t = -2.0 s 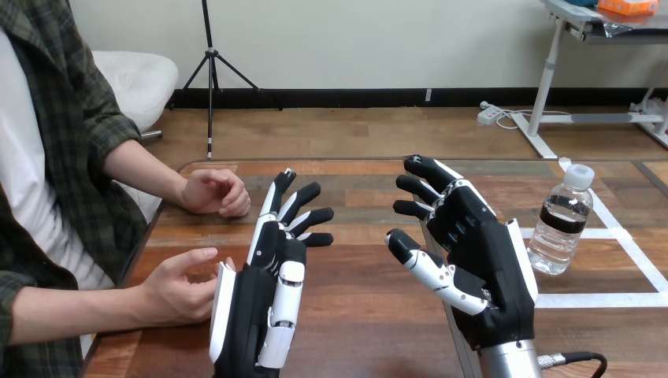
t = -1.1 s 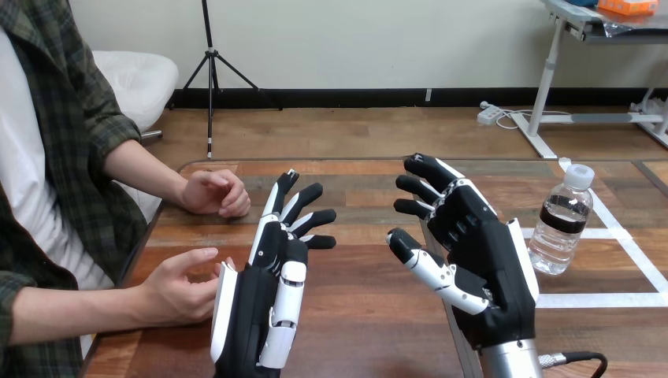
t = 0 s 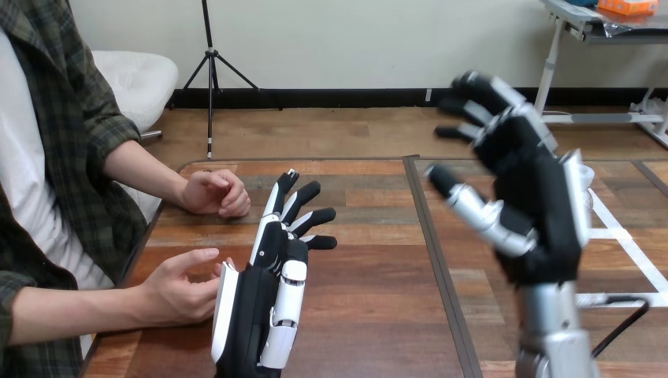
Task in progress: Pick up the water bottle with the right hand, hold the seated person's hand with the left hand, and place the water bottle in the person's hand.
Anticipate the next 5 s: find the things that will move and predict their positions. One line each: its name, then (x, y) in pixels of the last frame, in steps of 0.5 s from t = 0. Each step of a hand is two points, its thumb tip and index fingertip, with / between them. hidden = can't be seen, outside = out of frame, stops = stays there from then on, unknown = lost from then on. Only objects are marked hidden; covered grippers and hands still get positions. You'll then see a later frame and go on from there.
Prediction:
right robot hand: (433, 171)/(455, 81) (472, 137)/(497, 49) (507, 116)/(537, 38) (533, 107)/(574, 32) (551, 97)/(607, 26) (559, 94)/(628, 28) (556, 110)/(630, 47) (550, 135)/(622, 77) (540, 153)/(608, 101) (533, 162)/(595, 114) (529, 170)/(592, 124)
human hand (person's right) on the left: (218, 253)/(222, 268) (218, 253)/(223, 269) (218, 252)/(223, 269) (217, 252)/(223, 271) (215, 253)/(222, 273) (210, 251)/(221, 275) (200, 246)/(215, 276) (192, 241)/(208, 273) (198, 244)/(205, 271) (211, 256)/(200, 272) (209, 258)/(198, 272)

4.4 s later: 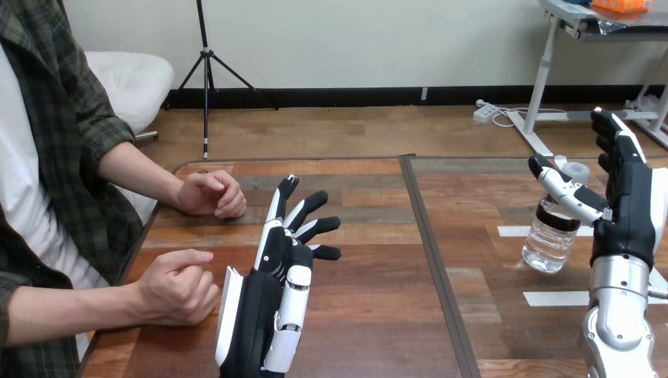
right robot hand: (533, 161)/(596, 112) (530, 168)/(592, 122) (526, 176)/(589, 132) (523, 184)/(584, 142) (521, 186)/(581, 147) (519, 188)/(578, 151) (519, 191)/(576, 156) (519, 192)/(573, 161) (515, 192)/(570, 163) (510, 195)/(570, 169) (507, 198)/(570, 174)

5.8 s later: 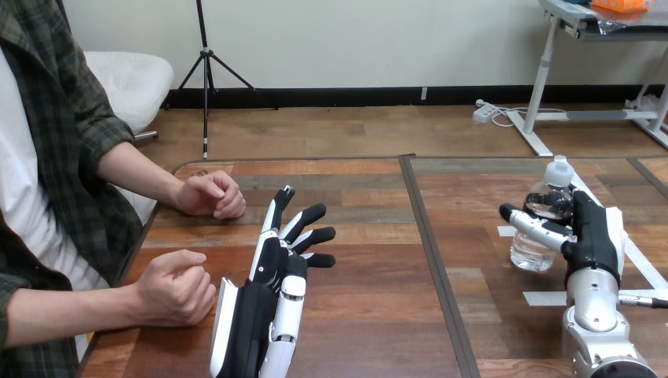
clear water bottle: (544, 218) (539, 218) (533, 221) (527, 223) (525, 225) (524, 226) (524, 226) (523, 224) (520, 215) (513, 205) (498, 194)
right robot hand: (504, 209)/(545, 195) (499, 213)/(524, 198) (502, 213)/(520, 200) (504, 212)/(517, 202) (505, 212)/(515, 203) (504, 211)/(515, 203) (503, 210)/(515, 204) (502, 208)/(514, 202) (499, 201)/(510, 193) (492, 192)/(504, 184) (479, 184)/(492, 173)

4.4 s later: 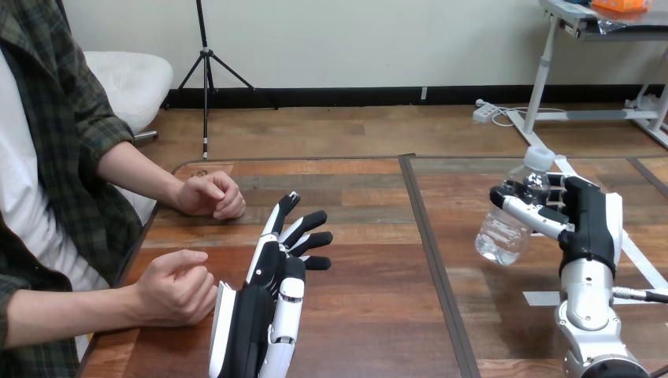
clear water bottle: (516, 207) (501, 196) (484, 188) (465, 186) (445, 184) (435, 188) (427, 192) stops
left robot hand: (293, 260)/(295, 193) (294, 257)/(297, 191) (297, 256)/(296, 189) (305, 264)/(288, 184) (312, 271)/(280, 180) (231, 296)/(204, 200) (165, 319)/(142, 220) (155, 331)/(138, 232) (146, 344)/(133, 244) (139, 352)/(131, 252) (143, 342)/(138, 246)
right robot hand: (495, 193)/(506, 186) (481, 186)/(494, 175) (467, 180)/(480, 165) (446, 180)/(460, 163) (426, 180)/(440, 160) (414, 186)/(430, 166) (405, 191)/(421, 170) stops
human hand (person's right) on the left: (207, 255)/(199, 271) (206, 254)/(193, 272) (205, 253)/(190, 273) (209, 254)/(202, 274) (212, 256)/(214, 275) (218, 255)/(206, 273) (223, 255)/(201, 273) (224, 256)/(202, 273) stops

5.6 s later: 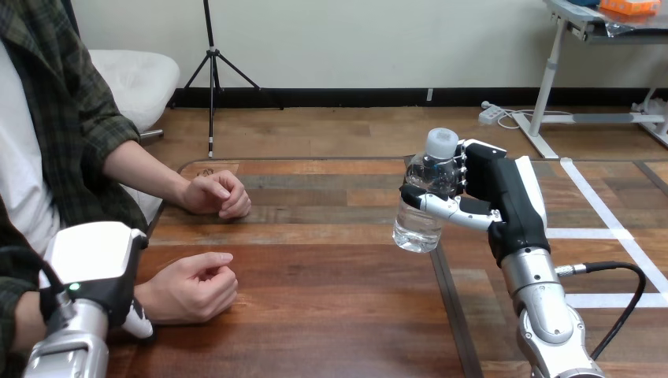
left robot hand: (149, 334)/(143, 240) (154, 337)/(150, 251) (157, 338)/(152, 262) (160, 340)/(154, 265) (165, 343)/(156, 266) (170, 347)/(159, 266) (185, 334)/(169, 258) (199, 322)/(179, 250) (214, 309)/(189, 241) (216, 303)/(190, 238) (217, 302)/(190, 239)
human hand (person's right) on the left: (232, 257)/(207, 274) (235, 255)/(210, 271) (239, 254)/(213, 272) (242, 252)/(215, 271) (244, 248)/(217, 268) (246, 243)/(219, 265) (248, 238)/(225, 260) (249, 234)/(230, 254) (250, 229)/(236, 249) stops

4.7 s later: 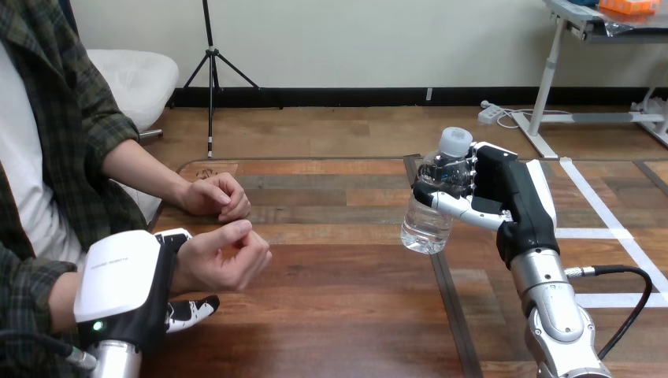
clear water bottle: (435, 192) (435, 192) (436, 192) (437, 192) (437, 192) (434, 191) (431, 183) (423, 176) (410, 174) (398, 174) (392, 172)
left robot hand: (217, 301)/(190, 237) (217, 302)/(189, 238) (218, 296)/(186, 233) (220, 291)/(187, 229) (225, 287)/(190, 225) (233, 285)/(197, 221) (249, 286)/(214, 220) (268, 288)/(235, 221) (289, 291)/(256, 221) (306, 297)/(275, 224) (316, 303)/(286, 229)
right robot hand: (416, 189)/(432, 170) (416, 189)/(432, 170) (417, 189)/(432, 170) (418, 188)/(434, 170) (419, 189)/(434, 170) (416, 188)/(431, 169) (411, 182)/(426, 160) (403, 177)/(418, 153) (390, 177)/(404, 153) (379, 178)/(391, 153) (374, 176)/(386, 152)
human hand (person's right) on the left: (250, 224)/(236, 245) (247, 229)/(234, 248) (241, 222)/(230, 242) (240, 216)/(228, 238) (243, 215)/(230, 238) (248, 213)/(235, 235) (265, 215)/(255, 234) (286, 216)/(294, 229) (310, 217)/(343, 229) (331, 221)/(381, 236) (344, 225)/(396, 244)

